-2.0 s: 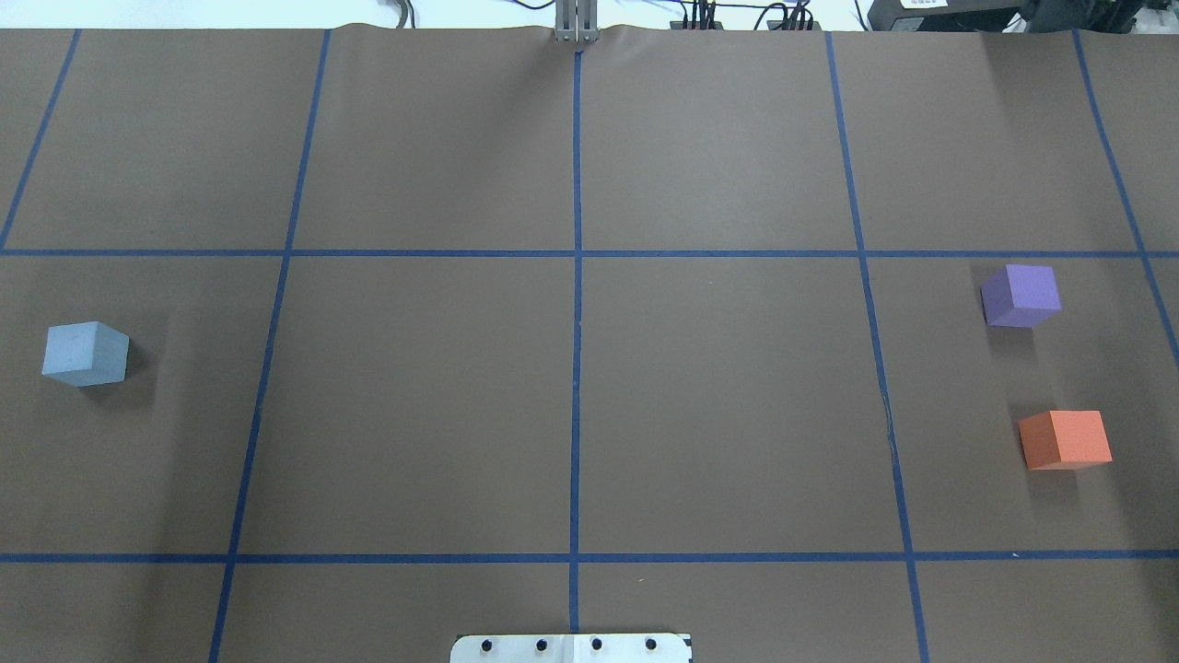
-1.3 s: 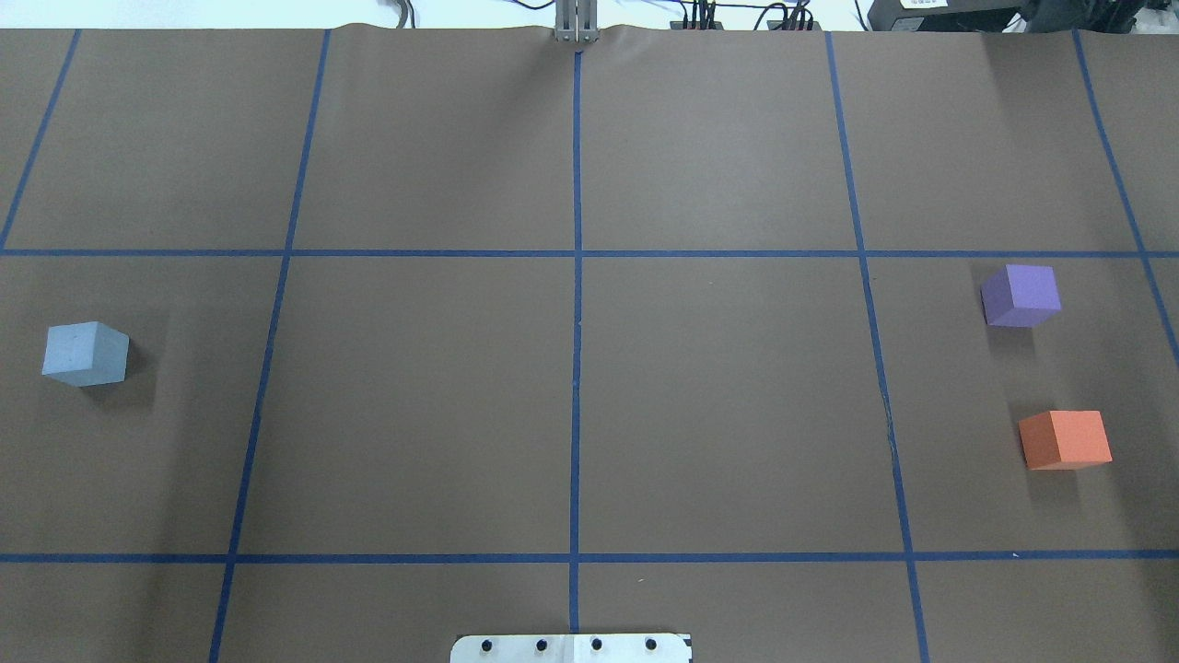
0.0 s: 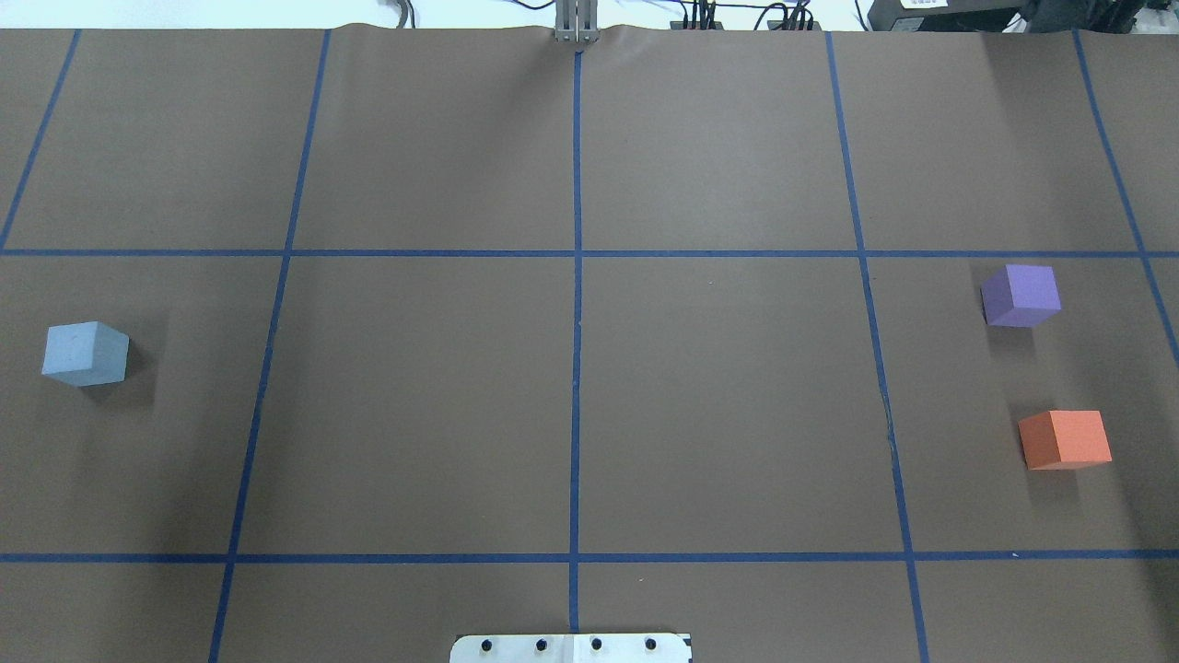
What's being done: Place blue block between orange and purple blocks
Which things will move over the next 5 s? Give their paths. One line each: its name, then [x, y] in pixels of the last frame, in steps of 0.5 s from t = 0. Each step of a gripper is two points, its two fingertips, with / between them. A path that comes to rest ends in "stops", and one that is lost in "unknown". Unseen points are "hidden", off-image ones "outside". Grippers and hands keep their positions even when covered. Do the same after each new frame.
light blue block: [85, 354] [85, 354] [85, 354] [85, 354] [85, 354] [97, 354] [150, 324] [335, 280] [459, 305] [564, 348] [564, 349]
robot's left gripper: outside outside outside/[61, 324] [50, 332]/[120, 327] [56, 341]/[125, 339] [81, 357]/[142, 357] [133, 334]/[174, 336] [299, 277]/[342, 278] [496, 305]/[536, 304] [541, 349]/[586, 350] [529, 299]/[598, 302]

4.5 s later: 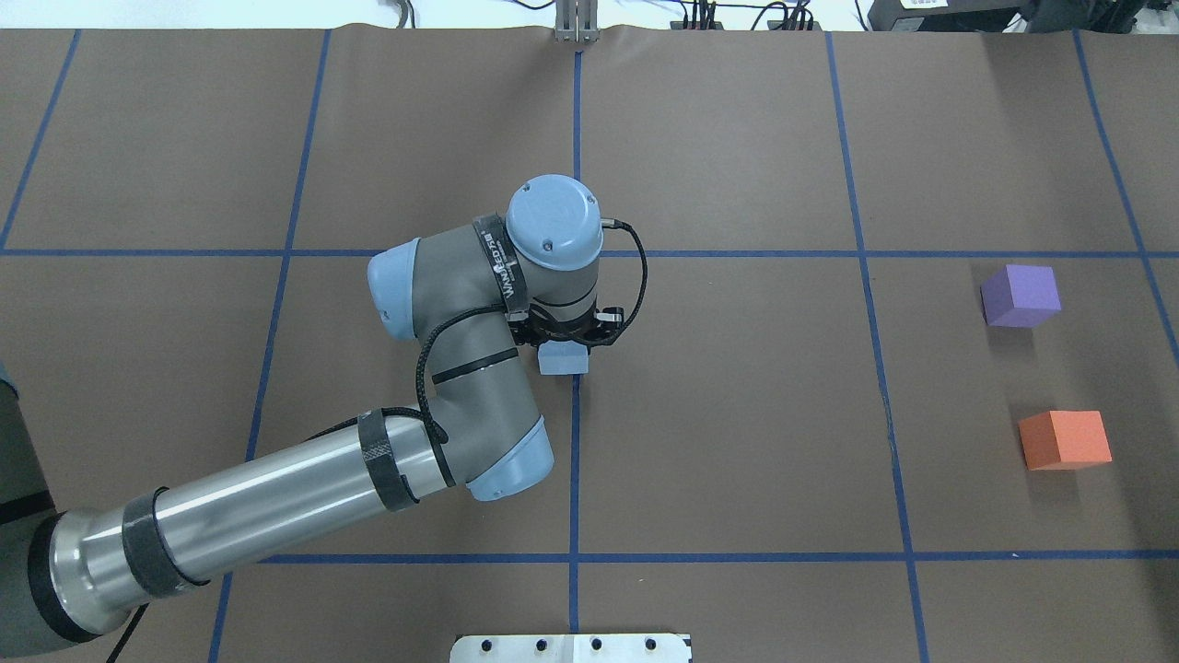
light blue block: [564, 348] [564, 349] [565, 351] [566, 352] [566, 352] [566, 352] [566, 352] [566, 352] [568, 348] [573, 339] [642, 298]
robot's left gripper: [541, 349]/[586, 350] [529, 299]/[598, 302] [390, 176]/[463, 191] [127, 150]/[208, 169] outside outside outside outside stops
robot's right gripper: outside outside [1054, 182]/[1100, 172] [784, 205]/[851, 200] [603, 298]/[683, 290] [516, 342]/[595, 334] [525, 357]/[597, 347] [541, 363]/[609, 354] [538, 362]/[602, 355] [548, 348]/[592, 344] [673, 282]/[721, 277]

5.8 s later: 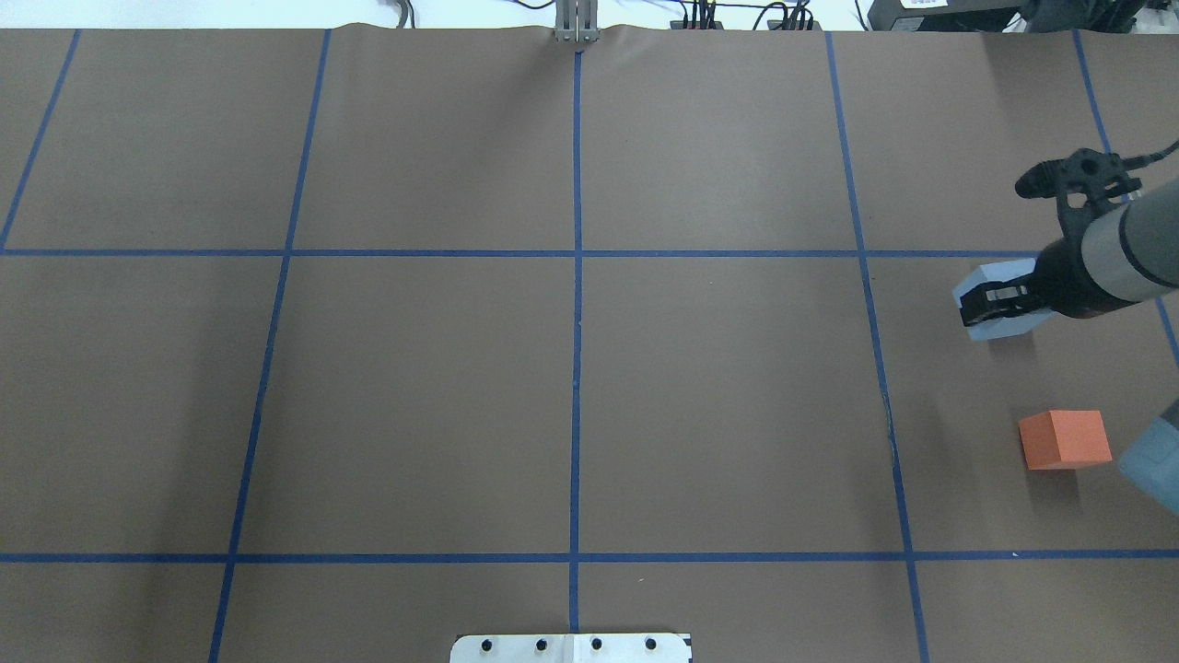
light blue block: [1002, 300] [1020, 323] [1038, 345] [1054, 365] [1054, 370] stops
robot's right gripper: [962, 317]/[1009, 311] [1019, 354]/[1062, 352] [1023, 358]/[1064, 357] [1024, 365]/[1076, 364] [1019, 361]/[1084, 359] [1113, 327]/[1177, 319] outside outside stops

